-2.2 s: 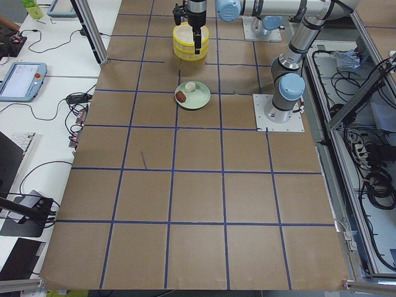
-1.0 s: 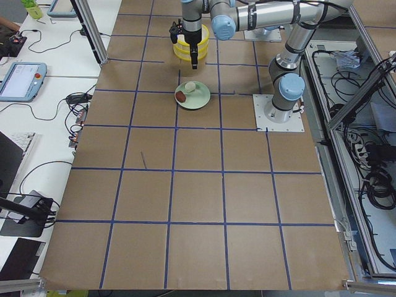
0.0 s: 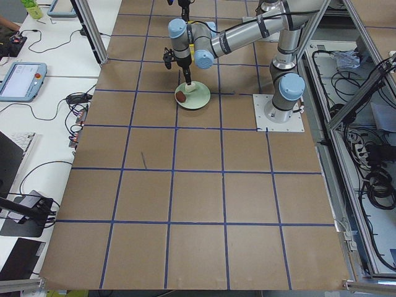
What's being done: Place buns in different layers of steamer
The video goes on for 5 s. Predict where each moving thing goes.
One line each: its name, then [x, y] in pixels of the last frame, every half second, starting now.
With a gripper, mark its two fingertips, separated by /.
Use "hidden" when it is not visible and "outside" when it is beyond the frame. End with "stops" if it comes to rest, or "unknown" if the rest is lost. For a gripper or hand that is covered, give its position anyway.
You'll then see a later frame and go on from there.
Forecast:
white bun: [190, 87] [190, 86] [190, 86] [189, 83] [188, 63] [188, 44] [188, 39] hidden hidden hidden hidden
yellow steamer layer with white liner: [191, 37] [190, 26] [189, 15] [188, 6] hidden hidden [187, 0] [188, 0] [188, 0] [189, 0] [186, 5]
robot's left gripper: [190, 85]/[187, 73] [192, 89]/[189, 78] [192, 91]/[189, 80] [190, 85]/[189, 81] [183, 71]/[183, 70] [186, 43]/[186, 42] [190, 37]/[189, 35] [191, 40]/[188, 30] [186, 46]/[183, 33] [174, 64]/[175, 52] [170, 83]/[173, 72]
robot's right gripper: [187, 27]/[188, 22] [189, 26]/[189, 25] [190, 17]/[190, 17] outside outside stops

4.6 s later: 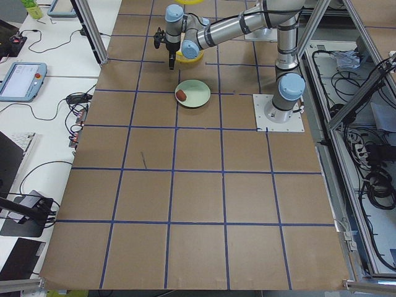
brown bun: [181, 95] [181, 95] [181, 95] [180, 95] [180, 95] [180, 95] [178, 74] [178, 55] [179, 49] [180, 46] [181, 45]
yellow steamer layer with white liner: [189, 0] [185, 6] [181, 12] [181, 19] [183, 27] [185, 35] stops
robot's left gripper: [172, 69]/[173, 58] [171, 85]/[175, 74] [177, 93]/[181, 82] [178, 95]/[182, 85] [180, 97]/[183, 88] [179, 97]/[180, 94] [177, 78]/[177, 77] [177, 55]/[177, 54] [180, 48]/[180, 47] stops
robot's right gripper: outside outside outside [183, 17]/[183, 16] [187, 25]/[186, 24] stops

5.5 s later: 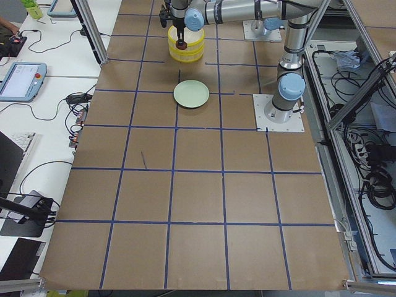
brown bun: [181, 45] [182, 45] [183, 41] [184, 32] [183, 33] [182, 34] [181, 35] hidden hidden [184, 36] [184, 36]
robot's left gripper: [181, 46]/[181, 45] [181, 46]/[181, 45] [182, 43]/[182, 42] [184, 31]/[184, 30] [188, 31]/[186, 25] [190, 33]/[185, 20] [190, 36]/[186, 23] [176, 47]/[177, 35] [177, 60]/[179, 46] [192, 52]/[194, 39] [196, 53]/[199, 41]
robot's right gripper: [185, 26]/[185, 25] [186, 27]/[185, 25] [183, 21]/[183, 14] outside outside stops

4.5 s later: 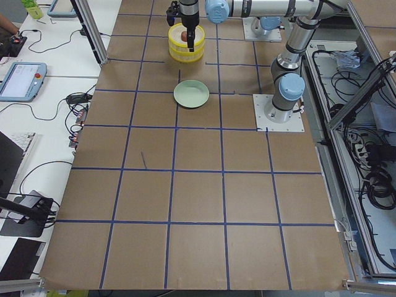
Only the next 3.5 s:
robot's left gripper: [192, 52]/[193, 39] [196, 53]/[199, 41] stops

